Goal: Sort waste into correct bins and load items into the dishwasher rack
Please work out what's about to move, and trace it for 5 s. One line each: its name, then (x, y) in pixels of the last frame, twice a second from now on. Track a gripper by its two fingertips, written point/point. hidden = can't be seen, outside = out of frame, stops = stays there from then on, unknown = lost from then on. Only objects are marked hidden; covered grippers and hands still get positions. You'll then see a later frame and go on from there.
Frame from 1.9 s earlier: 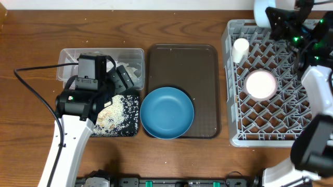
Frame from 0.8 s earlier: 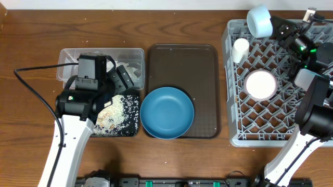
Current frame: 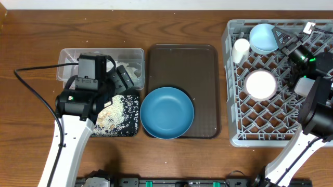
robot's right gripper: (274, 29)/(274, 29) (271, 14)/(271, 14) (210, 24)/(212, 25) (250, 32)/(261, 31) (254, 43)/(265, 42) (252, 47)/(260, 45) (248, 53)/(254, 51) (247, 55)/(255, 53) (249, 44)/(256, 40) (251, 48)/(258, 45) (254, 49)/(255, 49)

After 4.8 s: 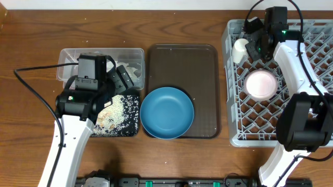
light blue bowl: hidden hidden (270, 7) (263, 14) (254, 23) (257, 28) (257, 36) stops
robot's right gripper: (254, 49)/(255, 48) (255, 48)/(255, 48) (270, 4)/(270, 4) (260, 14)/(260, 14) (257, 22)/(257, 22) (265, 27)/(264, 28) (284, 29)/(280, 34) (305, 20)/(300, 30) (282, 13)/(305, 23) (220, 52)/(247, 51) (195, 73)/(218, 72)

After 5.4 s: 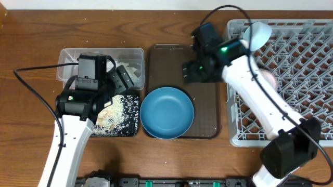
dark blue plate: (167, 113) (167, 113) (167, 113) (167, 113) (169, 114) (173, 116) (224, 66) (302, 47) (294, 49) (289, 51) (299, 54)
robot's right gripper: (183, 79)/(205, 78) (165, 100)/(174, 97) (156, 129)/(161, 126) (153, 138)/(157, 135) (156, 137)/(156, 137) (154, 131)/(154, 131) (211, 74)/(211, 74) (295, 45)/(295, 45) (294, 41)/(294, 41) (298, 47)/(298, 47) (323, 54)/(320, 57)

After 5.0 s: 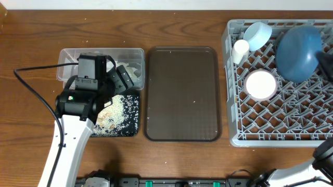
dark blue plate: (299, 54) (304, 68) (301, 73) (300, 73) (300, 73) (300, 73) (299, 73) (295, 73) stops
pink bowl: (261, 85) (261, 85) (261, 85) (261, 85) (261, 85) (261, 85) (259, 84) (254, 85) stops
robot's right gripper: (323, 54)/(320, 57) outside (301, 52)/(306, 68) (245, 45)/(264, 48) (226, 73)/(233, 73) (228, 79)/(234, 79) (229, 83)/(231, 83) (222, 84)/(225, 84) (215, 78)/(228, 76) (200, 66)/(224, 62) (200, 66)/(224, 62)

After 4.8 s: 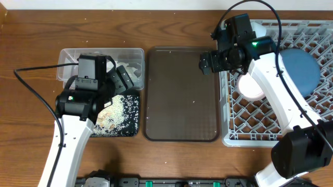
robot's left gripper: (105, 87)/(127, 75) (105, 87)/(127, 75) (105, 87)/(127, 75) (105, 87)/(127, 75) (105, 87)/(127, 75) (105, 87)/(127, 75) (105, 87)/(127, 75) (105, 87)/(127, 75) (104, 87)/(127, 75) (94, 102)/(119, 89) (91, 122)/(113, 112)
robot's right gripper: (200, 66)/(224, 62) (200, 66)/(224, 63) (223, 38)/(256, 31) (284, 80)/(328, 81) (267, 98)/(300, 103) (249, 105)/(278, 107) stops

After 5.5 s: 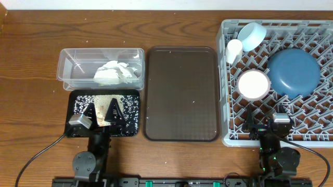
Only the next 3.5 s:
robot's left gripper: (93, 104)/(114, 99) (91, 108)/(116, 105) stops

